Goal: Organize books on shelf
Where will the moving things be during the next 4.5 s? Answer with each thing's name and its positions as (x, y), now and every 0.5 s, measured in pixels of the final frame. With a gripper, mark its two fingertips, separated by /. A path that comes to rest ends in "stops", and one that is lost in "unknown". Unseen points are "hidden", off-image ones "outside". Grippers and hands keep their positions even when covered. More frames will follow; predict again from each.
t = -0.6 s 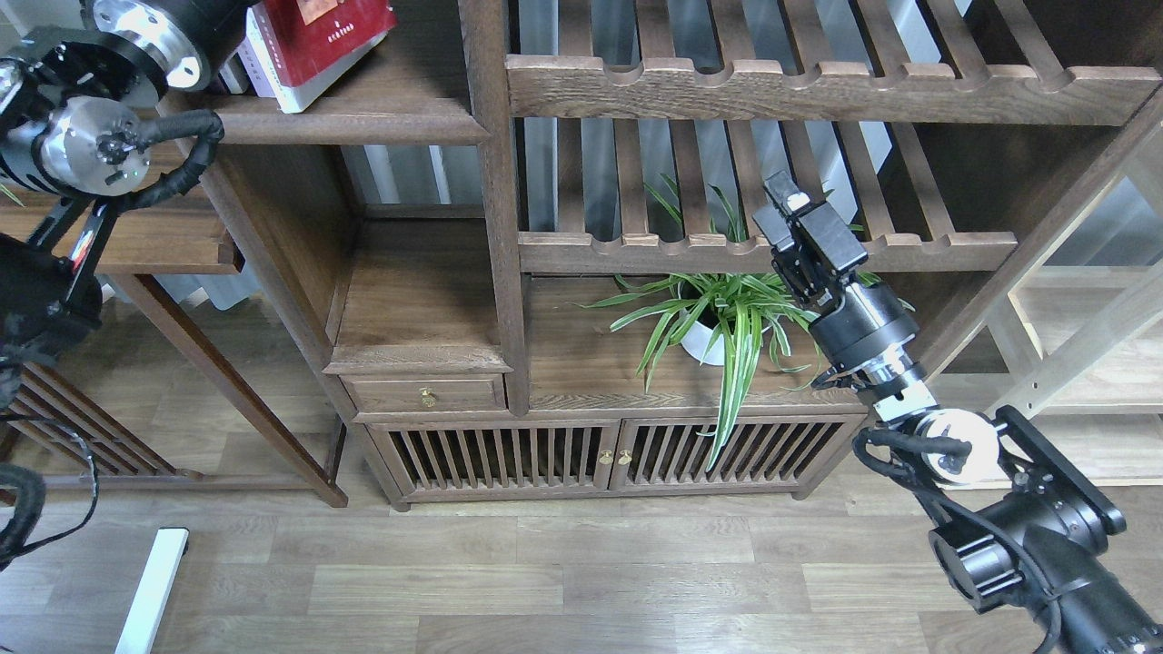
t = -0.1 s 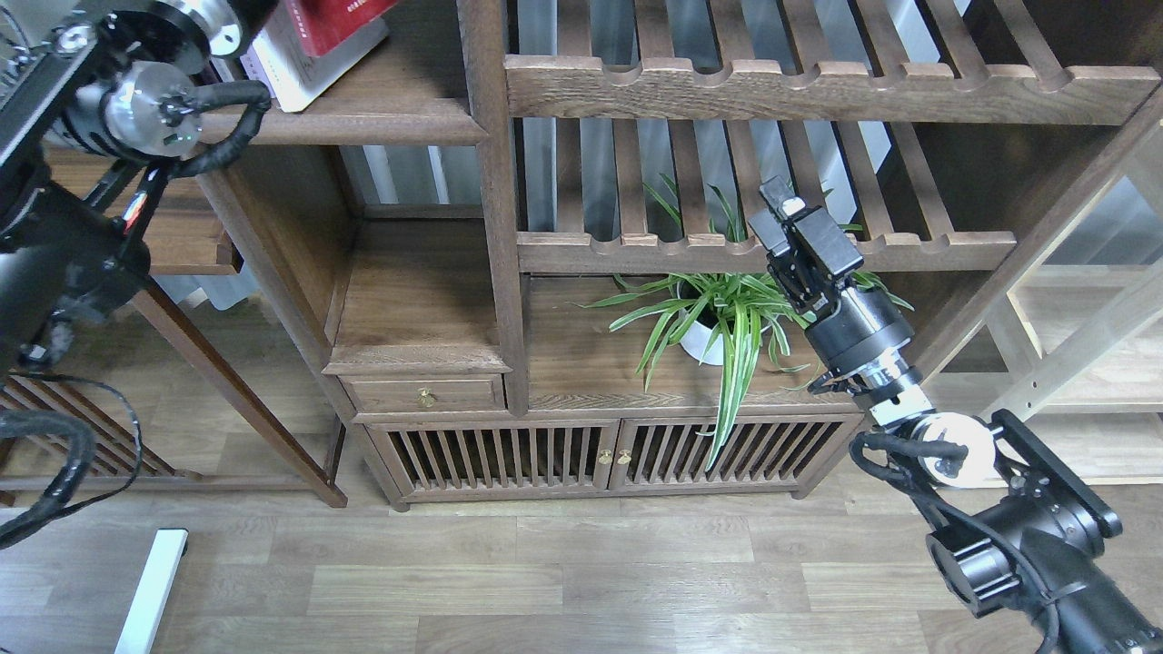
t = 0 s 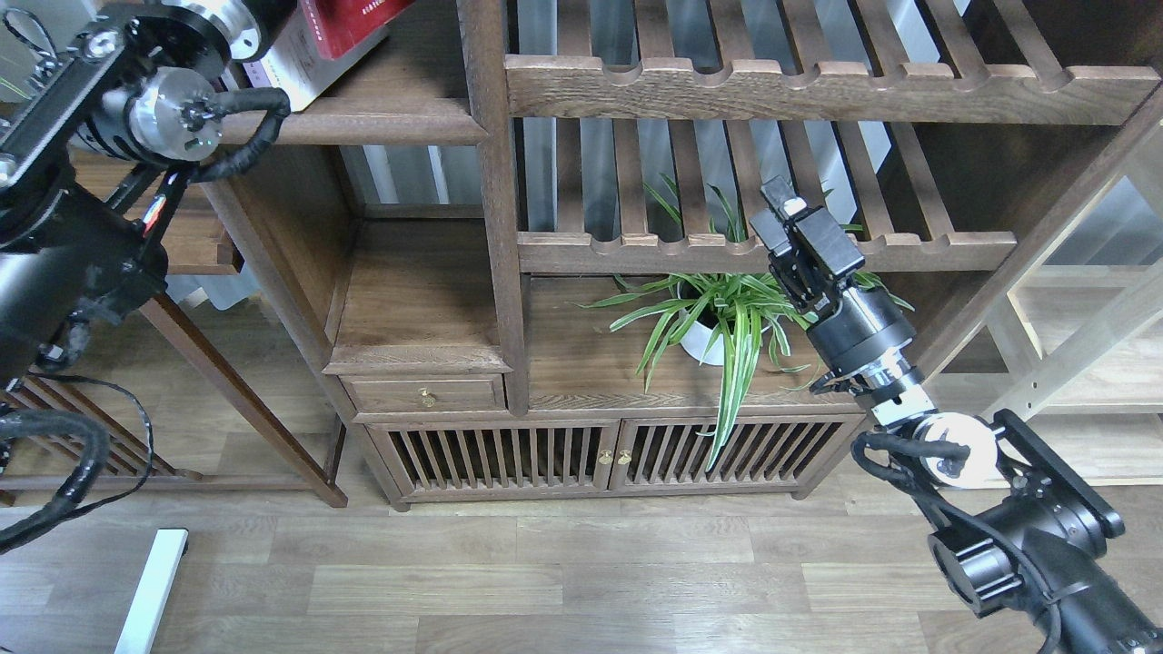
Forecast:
red book: (351, 4) (341, 15) (337, 24) stops
robot's left gripper: outside outside outside outside outside outside outside outside outside/(466, 10) (543, 46)/(621, 125)
robot's right gripper: (791, 185)/(729, 221) (793, 185)/(730, 221) (791, 185)/(728, 221) (790, 188)/(728, 224) (792, 188)/(729, 224) (788, 187)/(727, 223) (783, 176)/(721, 215) (768, 177)/(705, 215) (744, 179)/(679, 215) (742, 127)/(673, 169)

